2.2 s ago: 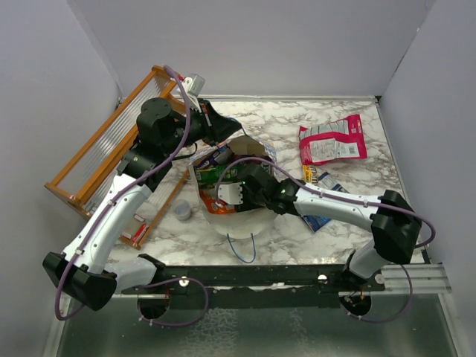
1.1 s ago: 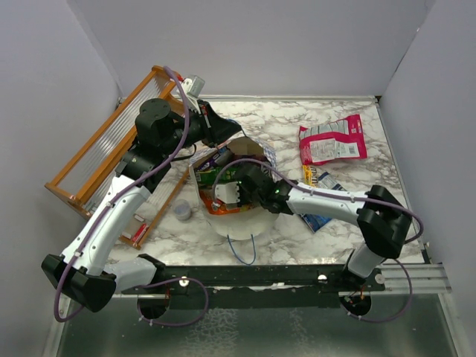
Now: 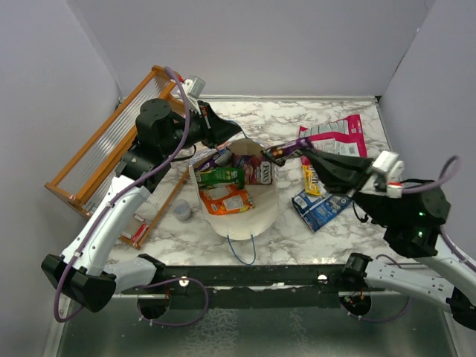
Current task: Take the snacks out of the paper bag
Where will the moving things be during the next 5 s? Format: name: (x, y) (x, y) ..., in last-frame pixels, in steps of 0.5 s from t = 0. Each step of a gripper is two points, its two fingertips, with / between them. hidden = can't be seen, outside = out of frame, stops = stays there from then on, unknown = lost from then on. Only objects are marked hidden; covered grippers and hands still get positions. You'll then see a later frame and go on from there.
small brown and purple candy packet: (287, 150) (307, 132) (327, 175) (333, 182) stops
robot's right gripper: (301, 147)/(302, 145) (312, 138)/(313, 138) (332, 163)/(332, 163) (337, 166)/(353, 179) (324, 140)/(345, 135) (263, 196)/(264, 165) (237, 194)/(242, 170) (234, 186)/(237, 166) (239, 184)/(245, 163) (232, 199)/(238, 179) (232, 197)/(236, 181)

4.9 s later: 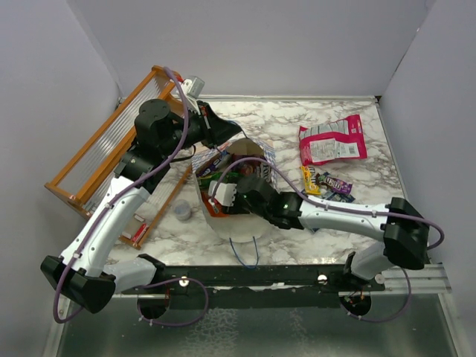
green snack packet: (220, 178) (220, 178) (220, 177) (219, 179) (220, 179) (220, 181) (220, 181) (225, 168) (255, 136) (307, 105) (326, 114)
purple Fox's candy bag: (215, 164) (215, 165) (213, 164) (215, 165) (216, 166) (221, 167) (221, 184) stops
robot's right gripper: (233, 198)/(237, 182) (233, 188)/(238, 170) (230, 184)/(232, 177) (228, 181)/(234, 165) (225, 189)/(230, 172) (230, 181)/(231, 179) (234, 174)/(235, 172) (243, 158)/(243, 156) (279, 132)/(280, 131) (329, 116)/(331, 116) (344, 129)/(346, 129)

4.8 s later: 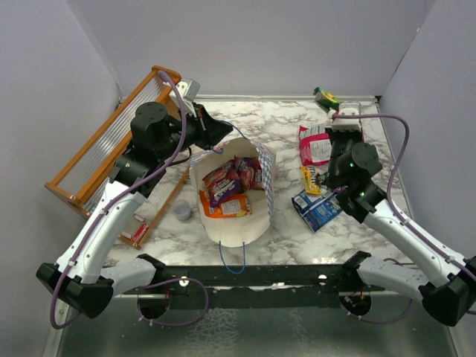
green snack packet: (326, 100) (324, 136) (332, 169) (334, 178) stops
purple Fox's candy bag: (222, 184) (222, 184) (222, 184) (222, 184) (222, 184) (222, 184) (222, 185) (222, 185) (222, 185) (220, 184) (231, 179)
robot's right gripper: (349, 115)/(351, 115) (332, 150)/(333, 150) (340, 177)/(342, 179) (343, 157)/(363, 172) (317, 140)/(332, 141) (255, 201)/(257, 174) (233, 217)/(229, 186) (234, 207)/(224, 188) (234, 194)/(225, 180) (230, 188)/(228, 184) (233, 174)/(233, 173)

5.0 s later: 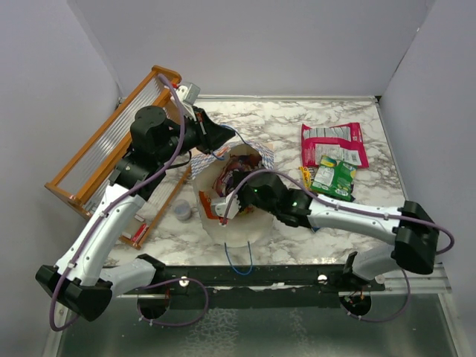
purple Fox's candy bag: (231, 179) (241, 182) (251, 158) (315, 115) (336, 126) (338, 149) (332, 158) stops
large pink snack bag: (333, 146) (333, 146) (333, 146) (333, 146) (333, 146) (333, 146) (325, 134) stops
robot's right gripper: (233, 174)/(233, 173) (247, 175)/(247, 174) (266, 142)/(267, 140) (334, 102)/(336, 102) (358, 125)/(359, 125) (356, 151)/(357, 151) (323, 163)/(333, 163) (313, 152)/(339, 151) (290, 160)/(310, 145) (247, 216)/(251, 182) (226, 220)/(226, 195)

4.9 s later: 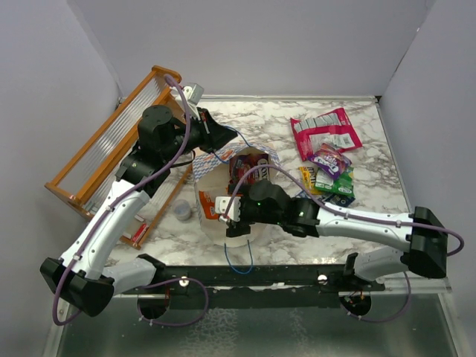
paper bag with blue handles: (234, 191) (234, 191) (234, 191) (234, 189) (232, 185) (231, 182) (231, 177) (232, 173) (233, 173) (232, 178) (232, 179)
orange snack packet: (225, 204) (225, 204) (225, 203) (222, 199) (221, 189) (224, 179) (245, 170) (282, 154) (311, 127) (337, 118) (352, 134)
robot's right gripper: (226, 222)/(227, 195) (231, 217)/(230, 201) (231, 219)/(230, 204) (226, 211)/(226, 202) (227, 196)/(227, 195) (233, 183)/(234, 182) (257, 171)/(257, 170) (299, 156)/(300, 155) (316, 143)/(317, 142) (339, 126)/(340, 126) (362, 136)/(363, 136)

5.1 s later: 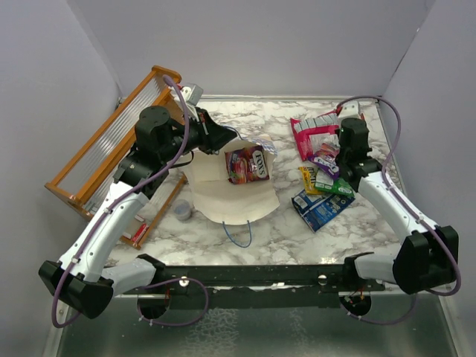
paper bag with blue handles: (232, 179) (231, 182) (230, 184) (229, 185) (229, 183) (228, 183) (225, 186) (225, 185) (229, 182) (229, 178) (232, 182)
orange snack packet: (356, 138) hidden hidden hidden (362, 167) stops
dark red Fox's candy bag: (247, 164) (247, 166) (246, 167) (246, 167) (246, 167) (246, 166) (241, 166) (241, 162) (238, 158) (237, 156) (241, 158)
robot's right gripper: (361, 137)/(362, 137) (336, 149)/(337, 149) (314, 150)/(333, 145) (298, 161)/(313, 145) (253, 207)/(256, 182) (221, 200)/(227, 176) (230, 194)/(238, 173) (230, 179)/(242, 158) (224, 179)/(238, 158) (231, 164)/(237, 156) (236, 165)/(236, 164)

